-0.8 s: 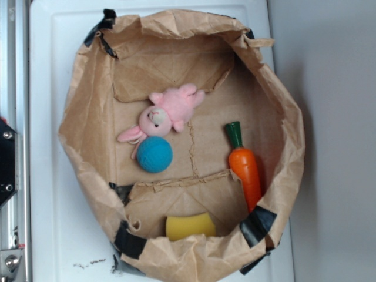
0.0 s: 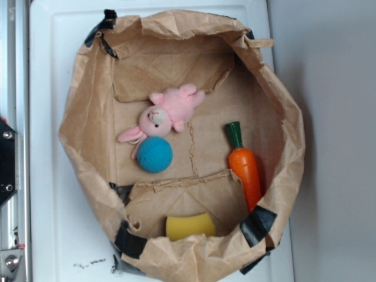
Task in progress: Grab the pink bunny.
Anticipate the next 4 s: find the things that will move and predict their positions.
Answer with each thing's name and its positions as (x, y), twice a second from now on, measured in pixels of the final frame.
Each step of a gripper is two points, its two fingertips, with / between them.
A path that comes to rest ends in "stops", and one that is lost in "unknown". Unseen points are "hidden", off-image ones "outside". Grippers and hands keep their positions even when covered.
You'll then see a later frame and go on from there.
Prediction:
pink plush bunny: (164, 115) (164, 115) (164, 115) (164, 115) (164, 115) (164, 115) (164, 115) (160, 117) (147, 126)
blue ball: (154, 155) (154, 155) (154, 155) (154, 155) (154, 155) (154, 155) (154, 155) (164, 157) (164, 157)
robot's right gripper: outside outside outside (125, 88)/(144, 162) (172, 72)/(192, 134) (178, 76)/(197, 135) (180, 82)/(202, 130) (187, 85)/(206, 124) (167, 108)/(179, 133)

